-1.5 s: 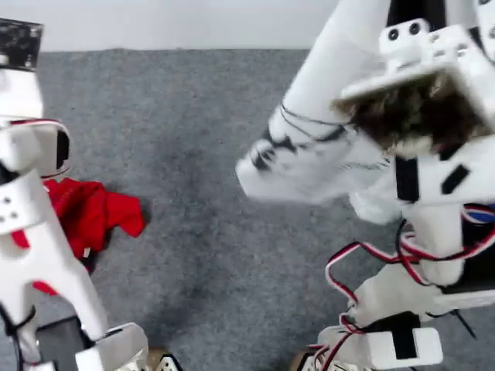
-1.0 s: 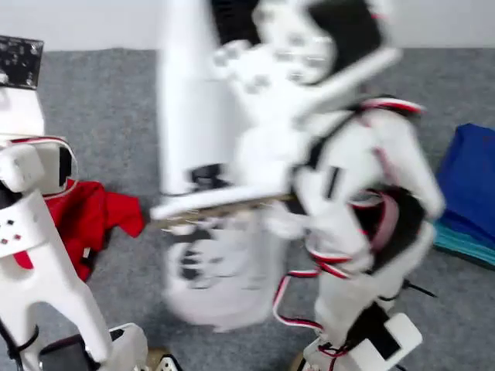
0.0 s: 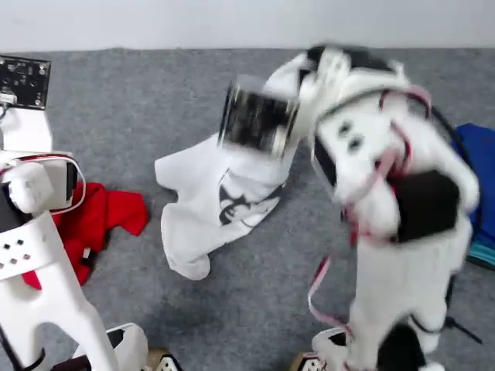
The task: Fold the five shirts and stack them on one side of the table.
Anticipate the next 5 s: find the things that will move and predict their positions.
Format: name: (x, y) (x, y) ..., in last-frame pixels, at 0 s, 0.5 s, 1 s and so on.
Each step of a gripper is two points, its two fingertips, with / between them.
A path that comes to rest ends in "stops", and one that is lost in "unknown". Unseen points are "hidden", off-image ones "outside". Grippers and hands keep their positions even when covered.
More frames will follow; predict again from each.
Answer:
white printed T-shirt: (228, 178) (235, 181) (241, 184) (247, 187) (247, 187) (247, 187) (247, 187) (247, 184) (245, 172) (243, 139) (279, 161)
left gripper: (46, 184)/(33, 185) (115, 201)/(99, 193) (184, 218)/(165, 201) (252, 236)/(230, 209) (264, 253)/(240, 221) (267, 267)/(249, 237) (261, 256)/(254, 249) (207, 200)/(200, 192) (148, 139)/(140, 130) (78, 80)/(71, 67) (63, 99)/(58, 84)
right gripper: (303, 66)/(311, 56) (317, 88)/(324, 83) (331, 110)/(337, 110) (344, 131)/(350, 137) (345, 134)/(351, 140) (348, 134)/(354, 140) (348, 134)/(354, 140) (370, 136)/(377, 142) (398, 128)/(405, 131) (446, 93)/(456, 84) (484, 103)/(489, 95)

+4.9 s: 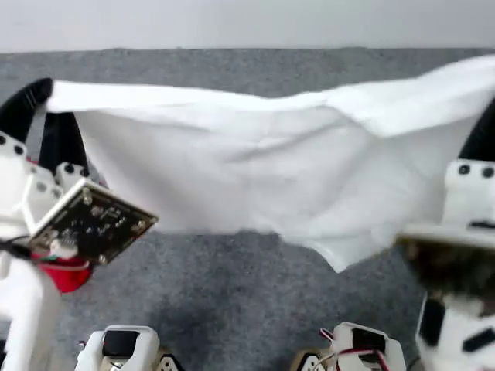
white printed T-shirt: (278, 158) (281, 173) (284, 188) (285, 195) (280, 172) (280, 180) (282, 210) (282, 216) (281, 219) stops
left gripper: (56, 97)/(51, 82) (90, 106)/(84, 93) (124, 114)/(117, 104) (152, 113)/(145, 105) (156, 76)/(148, 68) (157, 106)/(150, 99) (157, 180)/(151, 176) (155, 199)/(149, 195) (155, 203)/(148, 199) (159, 197)/(131, 189) (211, 233)/(191, 218)
right gripper: (490, 104)/(493, 97) (460, 95)/(467, 88) (430, 86)/(440, 79) (404, 74)/(417, 68) (398, 50)/(411, 42) (383, 99)/(394, 95) (362, 196)/(369, 201) (356, 244)/(363, 248) (353, 273)/(360, 277) (357, 274)/(367, 278) outside

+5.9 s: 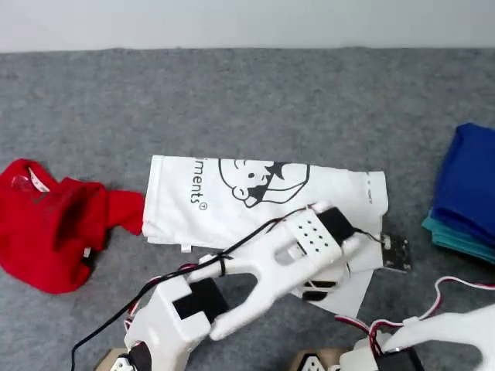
white printed T-shirt: (278, 220) (278, 220) (275, 211) (270, 205) (268, 204) (268, 204) (268, 204) (268, 204) (268, 204) (261, 198) (257, 193)
left gripper: (306, 298)/(298, 271) (309, 302)/(305, 290) (332, 274)/(328, 267) (318, 238)/(314, 231) (297, 227)/(284, 207) (289, 210)/(269, 189) (244, 167)/(217, 158) (174, 196)/(142, 192) (179, 210)/(147, 206) (170, 193)/(151, 190) (169, 180)/(161, 177)

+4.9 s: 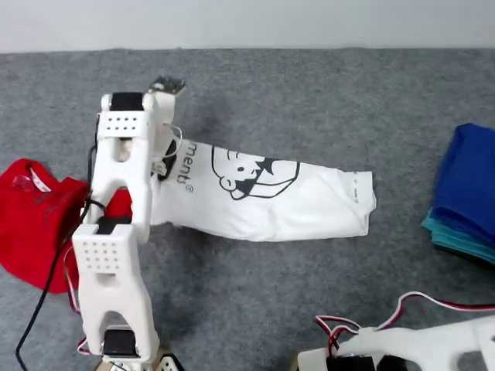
white printed T-shirt: (255, 193) (265, 194) (285, 196) (304, 197) (307, 195) (309, 193) (307, 202) stops
left gripper: (162, 180)/(155, 178) (201, 182)/(193, 179) (265, 202)/(258, 196) (305, 206)/(298, 199) (316, 199)/(309, 192) (328, 191)/(320, 184) (313, 172)/(295, 160) (313, 213)/(306, 205) (348, 224)/(341, 216) (312, 189)/(305, 182) (338, 199)/(331, 191)

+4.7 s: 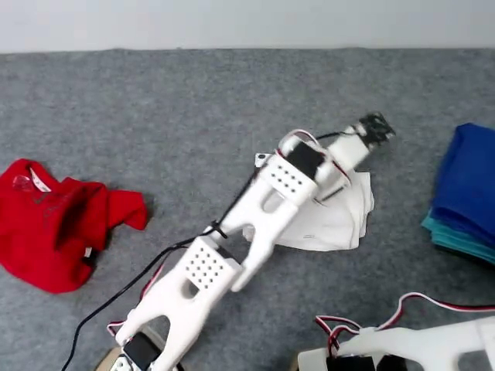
white printed T-shirt: (307, 202) (307, 202) (307, 202) (307, 202) (307, 202) (308, 202) (315, 198) (318, 197) (318, 197) (316, 199) (314, 201)
left gripper: (325, 201)/(318, 194) (346, 197)/(340, 189) (268, 151)/(260, 145) (158, 128)/(147, 125) (64, 148)/(52, 147) (48, 155)/(36, 153) stops
right gripper: outside outside (460, 267)/(469, 274) (368, 212)/(380, 215) (343, 192)/(361, 194) (340, 188)/(359, 191) (358, 182)/(373, 185) (358, 180)/(376, 184) (328, 187)/(352, 186) (288, 206)/(317, 197) (297, 212)/(328, 204)

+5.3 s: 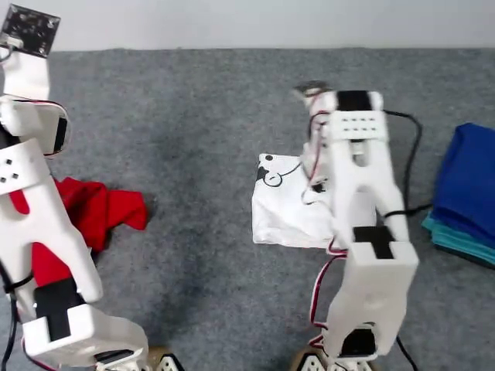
white printed T-shirt: (314, 201) (314, 201) (317, 202) (325, 201) (318, 189) (318, 189) (318, 189) (318, 188) (320, 185) (373, 170) (439, 153)
left gripper: (49, 156)/(37, 155) (49, 156)/(37, 155) (49, 156)/(37, 155) (50, 157)/(37, 155) (51, 160)/(39, 158) (51, 166)/(39, 165) (51, 173)/(39, 171) (51, 180)/(39, 178) (51, 188)/(39, 187) stops
right gripper: (319, 192)/(353, 192) (336, 198)/(377, 201) (338, 206)/(372, 204) (350, 196)/(366, 193) (339, 171)/(354, 168) (330, 176)/(354, 179) (320, 180)/(355, 189) (313, 184)/(353, 196) (317, 186)/(340, 191) outside outside

